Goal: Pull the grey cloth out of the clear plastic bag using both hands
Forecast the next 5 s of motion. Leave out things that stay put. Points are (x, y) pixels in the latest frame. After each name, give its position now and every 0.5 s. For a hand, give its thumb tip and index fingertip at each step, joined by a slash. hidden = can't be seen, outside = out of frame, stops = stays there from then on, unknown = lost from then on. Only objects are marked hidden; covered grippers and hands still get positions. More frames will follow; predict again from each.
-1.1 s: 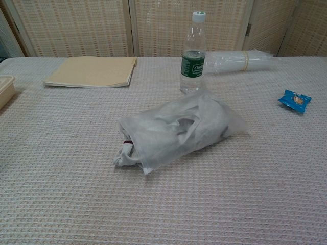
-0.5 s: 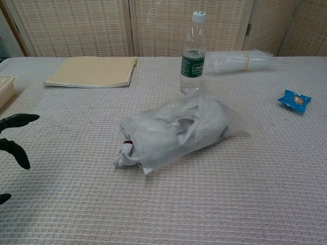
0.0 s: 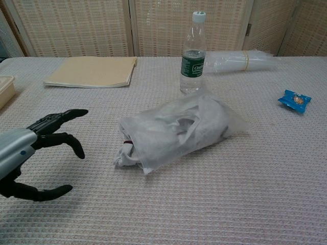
grey cloth: (174, 132) (174, 132) (174, 132) (174, 132) (174, 132) (173, 132) (172, 133) (168, 134) (166, 134) (166, 134) (165, 132)
clear plastic bag: (180, 129) (180, 129) (180, 129) (180, 129) (180, 129) (179, 130) (178, 131) (175, 132) (175, 132) (174, 132) (172, 130)
left robot hand: (72, 187)/(83, 158) (103, 175)/(111, 148) (119, 168)/(125, 148) (126, 165)/(132, 149) (129, 161)/(133, 150) (127, 158)/(129, 153) (120, 160)/(122, 156) (114, 157)/(115, 152) (110, 151)/(111, 147) (108, 148)/(109, 143) (104, 144)/(105, 140)
right robot hand: outside outside outside outside outside outside (319, 138)/(306, 109) (278, 134)/(277, 120) (255, 139)/(254, 125) (238, 140)/(236, 122) (228, 139)/(230, 128)

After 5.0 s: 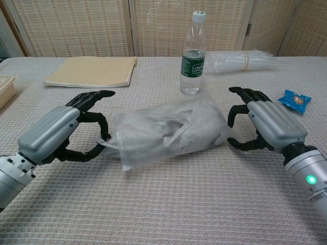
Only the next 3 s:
grey cloth: (165, 132) (163, 131) (161, 132) (157, 129) (144, 130) (135, 136) (135, 137)
clear plastic bag: (172, 130) (171, 129) (176, 130) (200, 124) (245, 113) (275, 111) (276, 119)
left robot hand: (104, 144)/(105, 140) (102, 142)/(103, 138) (96, 138)/(96, 135) (79, 129)/(80, 125) (47, 114)/(47, 109) (20, 104)/(20, 99) outside
right robot hand: (228, 139)/(230, 128) (227, 130)/(230, 124) (235, 129)/(237, 124) (257, 118)/(260, 113) (279, 108)/(282, 102) outside outside

